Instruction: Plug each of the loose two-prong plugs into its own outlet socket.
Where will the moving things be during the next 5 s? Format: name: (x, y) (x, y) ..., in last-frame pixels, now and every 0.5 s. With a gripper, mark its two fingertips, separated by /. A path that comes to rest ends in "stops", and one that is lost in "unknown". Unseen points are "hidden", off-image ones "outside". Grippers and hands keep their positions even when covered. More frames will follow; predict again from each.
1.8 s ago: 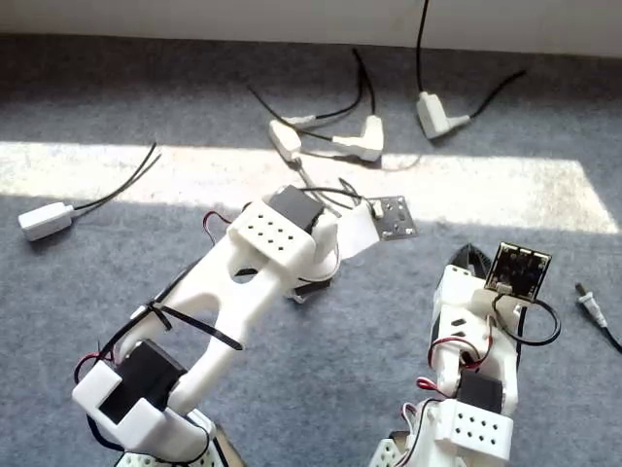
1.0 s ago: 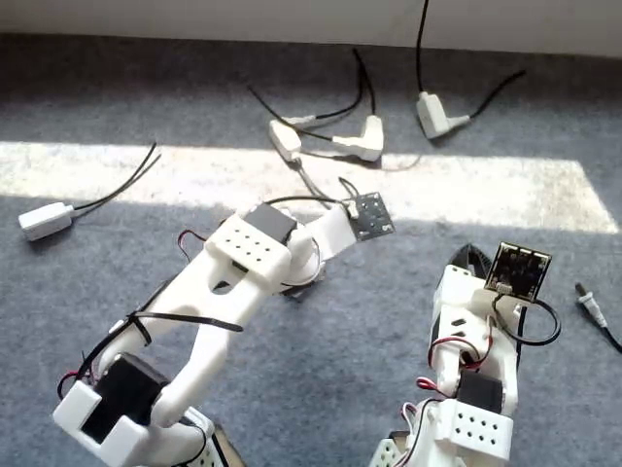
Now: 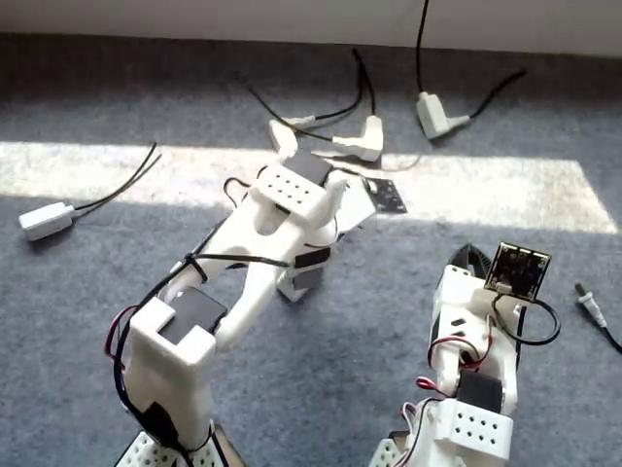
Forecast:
white outlet socket with black cord: (299, 278) (299, 278) (299, 278) (303, 281) (308, 286) (313, 292) (315, 295) (318, 297) (318, 298) (320, 297) (333, 278)
white two-prong plug with black cord: hidden (294, 272) (295, 272) (299, 276) (306, 281) (311, 285) (313, 288) (316, 289) (319, 291) (321, 290) (333, 273)
left gripper: (290, 270)/(300, 285) (288, 267)/(308, 293) (289, 247)/(308, 265) (293, 242)/(308, 252) (299, 256)/(311, 265) (304, 269)/(314, 277) (305, 275)/(320, 287) (307, 280)/(327, 297) (308, 282)/(331, 305) (309, 283)/(332, 309) (322, 267)/(343, 290)

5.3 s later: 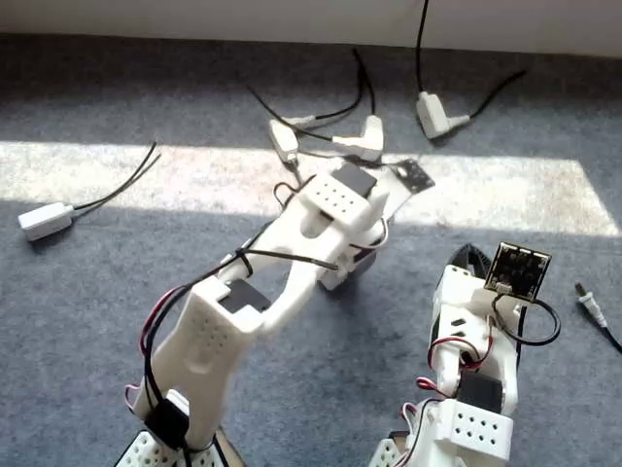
white outlet socket with black cord: (341, 267) (371, 183) hidden (317, 147) stops
white two-prong plug with black cord: (340, 263) hidden hidden (307, 172) stops
white outlet socket with black cord: (46, 221) (46, 221) (46, 221) (46, 221) (46, 221) (46, 221) (46, 220) (46, 216) (58, 211) (111, 144) (203, 170)
left gripper: (330, 257)/(350, 279) (343, 164)/(366, 184) (302, 138)/(330, 152) (257, 128)/(302, 141) (97, 118)/(134, 134) (25, 169)/(50, 195) (23, 208)/(39, 239) (29, 206)/(43, 234) (44, 202)/(57, 228) (95, 138)/(107, 163) (184, 162)/(193, 189)

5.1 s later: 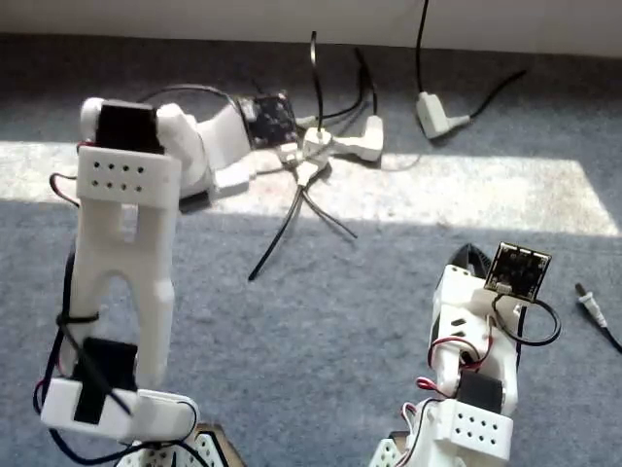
white outlet socket with black cord: (224, 181) (296, 275) (309, 306) (307, 301) (305, 297) (304, 292) stops
left gripper: (204, 172)/(212, 199) (281, 267)/(289, 296) (298, 294)/(304, 320) (297, 281)/(304, 307) (333, 257)/(344, 283) (393, 227)/(410, 253) (454, 197)/(476, 222) (454, 199)/(482, 219) (455, 193)/(486, 210) (447, 181)/(479, 196) (434, 167)/(468, 179)
right gripper: (467, 244)/(472, 245) (471, 245)/(476, 246) (472, 245)/(477, 246) (472, 245)/(477, 246) (495, 255)/(500, 257) (532, 272)/(538, 274) (570, 288)/(576, 292) outside (583, 307)/(606, 316) (584, 307)/(601, 311) (568, 298)/(582, 299)

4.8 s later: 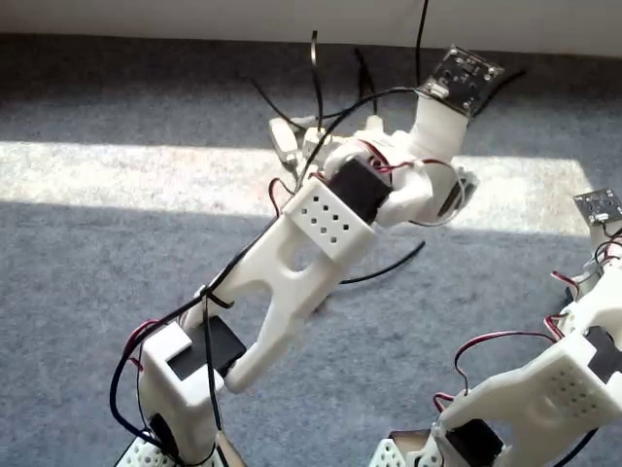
left gripper: (440, 173)/(473, 187) (425, 158)/(460, 168) (386, 124)/(425, 131) (377, 117)/(416, 125) (384, 126)/(422, 135) (400, 143)/(435, 156) (425, 168)/(454, 187) (415, 189)/(442, 208) (399, 207)/(425, 224) (398, 218)/(422, 235) (396, 229)/(419, 245)
right gripper: (584, 306)/(598, 306) (544, 285)/(558, 288) (454, 248)/(467, 254) (402, 234)/(416, 243) (403, 234)/(422, 246) (469, 244)/(492, 258) (555, 271)/(576, 285) (557, 291)/(577, 307) (542, 306)/(562, 323) stops

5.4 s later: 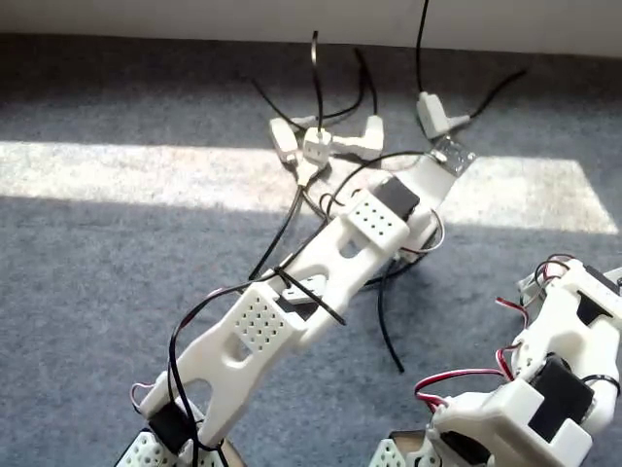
white two-prong plug with black cord: (405, 244) hidden hidden hidden (432, 177) hidden (380, 221) (386, 225) (399, 236) hidden (383, 258)
left gripper: (395, 237)/(417, 254) (397, 243)/(411, 254) (406, 223)/(418, 234) (417, 196)/(429, 208) (428, 169)/(439, 183) (377, 213)/(391, 226) (370, 220)/(390, 229) (376, 224)/(396, 232) (391, 234)/(409, 244) (390, 236)/(407, 250) (384, 241)/(399, 261)
right gripper: (542, 306)/(562, 323) (542, 306)/(562, 323) (542, 306)/(561, 322) (541, 305)/(560, 322) (540, 305)/(560, 321) (537, 302)/(558, 318) (516, 241)/(538, 253) (520, 162)/(544, 172) (434, 204)/(463, 205) (411, 248)/(440, 248) (409, 253)/(438, 254)

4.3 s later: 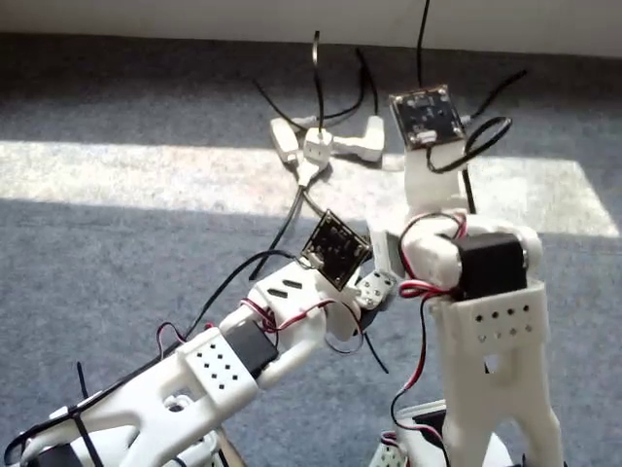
white two-prong plug with black cord: hidden (383, 258) (383, 258) (382, 233) hidden hidden hidden (286, 276) (286, 281) (291, 283) (291, 286)
left gripper: (393, 234)/(410, 244) (385, 239)/(401, 259) (385, 245)/(399, 260) (381, 223)/(396, 236) (326, 210)/(342, 217) (271, 214)/(287, 214) (268, 259)/(282, 254) (278, 278)/(292, 272) (278, 282)/(293, 277) (283, 284)/(297, 280) (283, 286)/(298, 283)
right gripper: (413, 245)/(442, 245) (408, 252)/(437, 252) (416, 252)/(443, 252) (470, 246)/(495, 254) (470, 274)/(492, 284) (457, 303)/(476, 313) stops

